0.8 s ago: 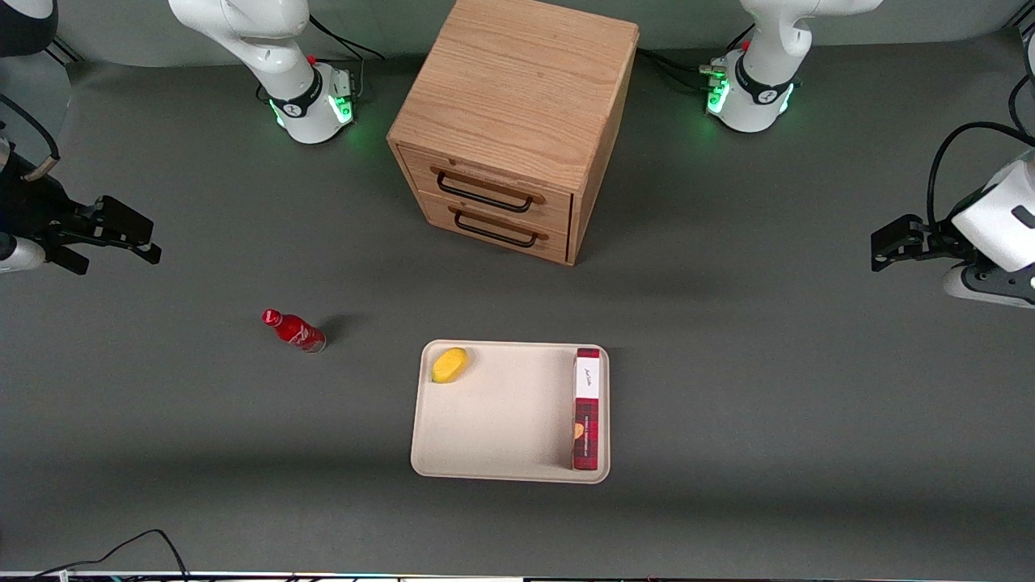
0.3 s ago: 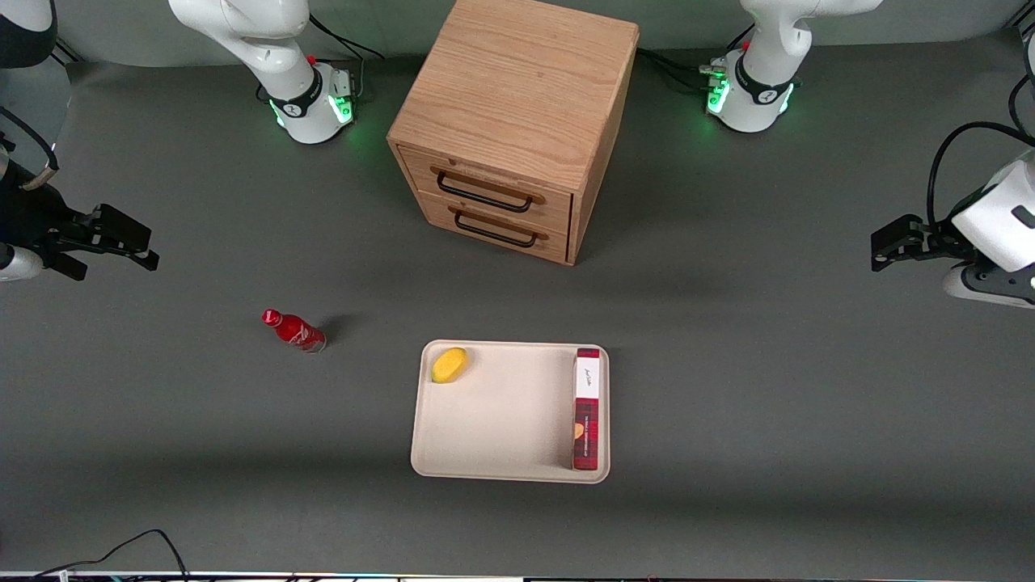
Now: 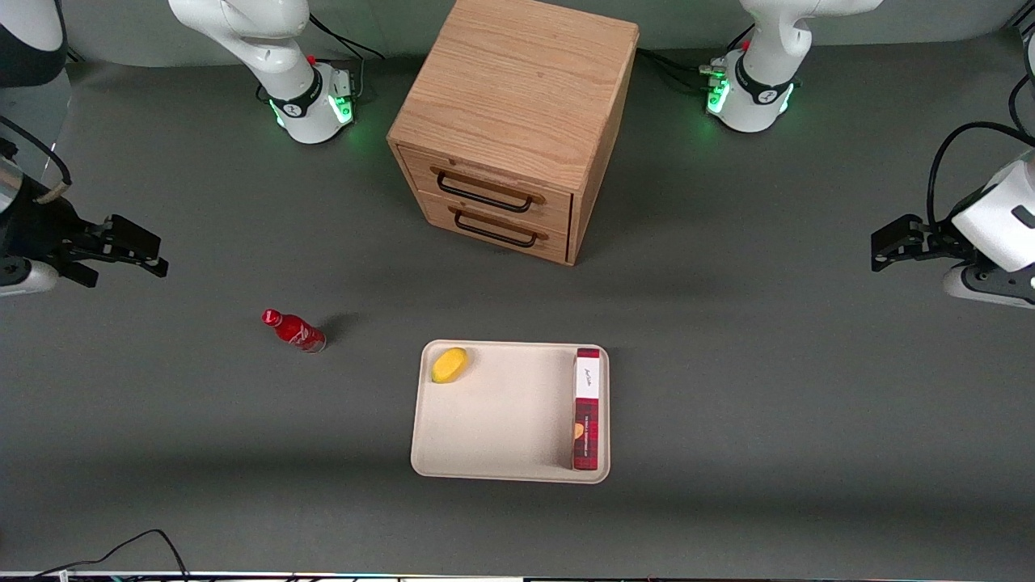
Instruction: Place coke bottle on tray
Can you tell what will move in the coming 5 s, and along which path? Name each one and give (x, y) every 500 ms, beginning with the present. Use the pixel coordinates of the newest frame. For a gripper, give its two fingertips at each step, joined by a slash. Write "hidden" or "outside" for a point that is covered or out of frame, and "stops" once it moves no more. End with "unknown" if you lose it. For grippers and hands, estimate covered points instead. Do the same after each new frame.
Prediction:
red coke bottle: (296, 331) (296, 331) (296, 331) (296, 331) (296, 331) (296, 331) (274, 319) (252, 307) (229, 294) (271, 320) (341, 366)
gripper: (101, 282)/(165, 272) (183, 314)/(238, 305) (229, 302)/(277, 296) (242, 325)/(288, 318) (251, 332)/(293, 326) (263, 331)/(286, 328) (270, 329)/(284, 327) (240, 316)/(256, 313) (166, 280)/(186, 278) (231, 327)/(248, 325) (318, 365)/(335, 363)

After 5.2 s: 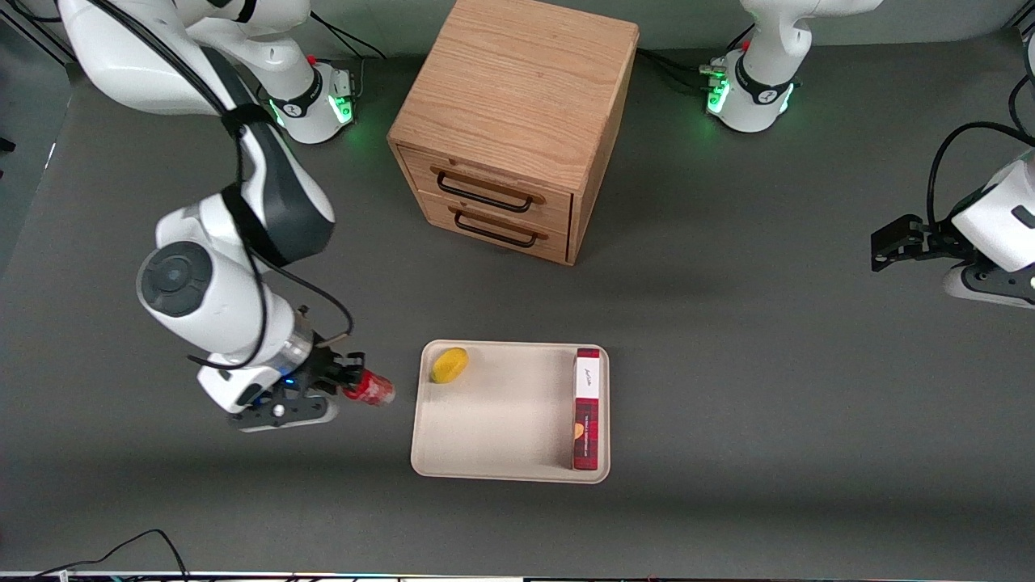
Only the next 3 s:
red coke bottle: (369, 386) (439, 406) (451, 424) stops
gripper: (335, 387)/(353, 385) (411, 406)/(428, 402) (425, 420)/(442, 416) (427, 428)/(457, 420) (403, 432)/(454, 419) (333, 363)/(390, 352) (195, 287)/(254, 283)

